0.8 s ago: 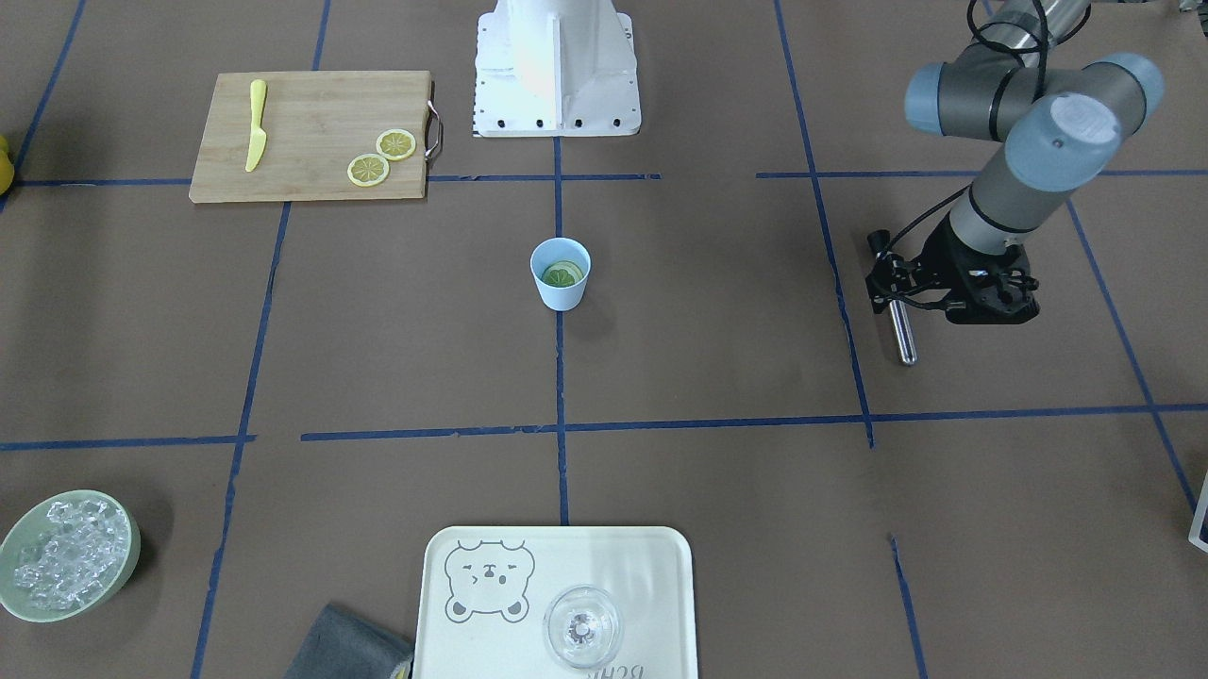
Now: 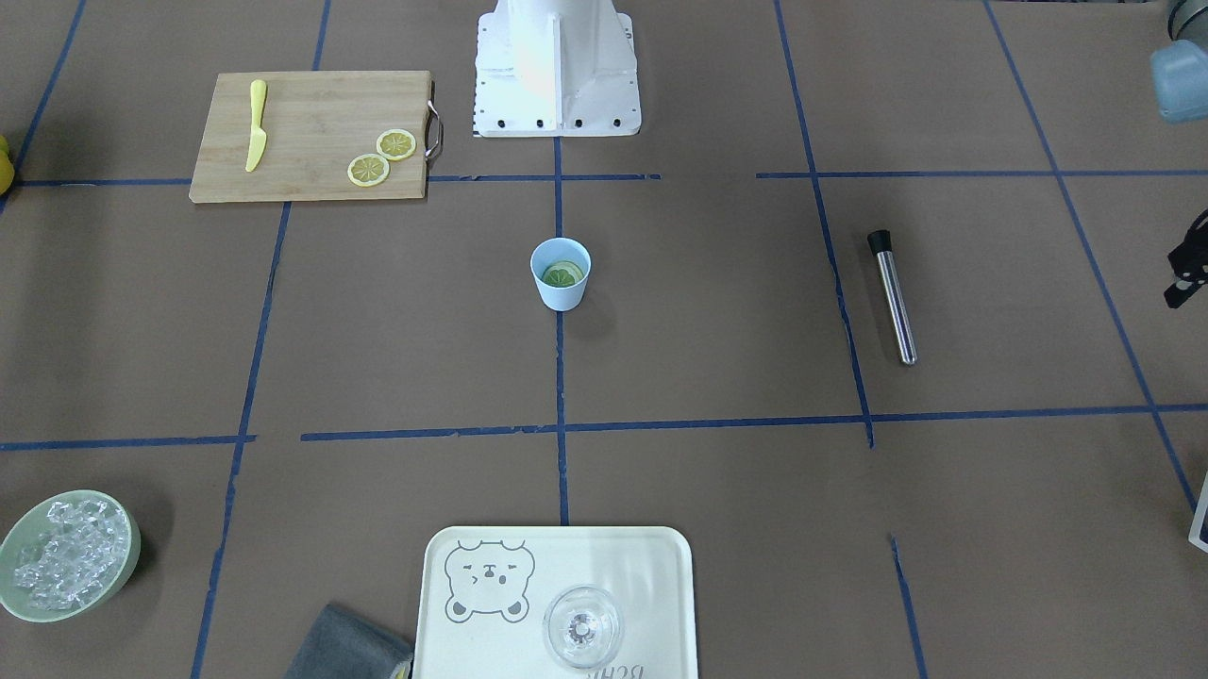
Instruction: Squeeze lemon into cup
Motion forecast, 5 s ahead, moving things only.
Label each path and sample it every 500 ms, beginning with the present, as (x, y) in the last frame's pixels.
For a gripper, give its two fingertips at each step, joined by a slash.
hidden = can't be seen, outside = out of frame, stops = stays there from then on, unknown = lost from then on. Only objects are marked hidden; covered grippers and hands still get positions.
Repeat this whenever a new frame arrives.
robot's left gripper: outside/(1167, 305) outside outside outside stops

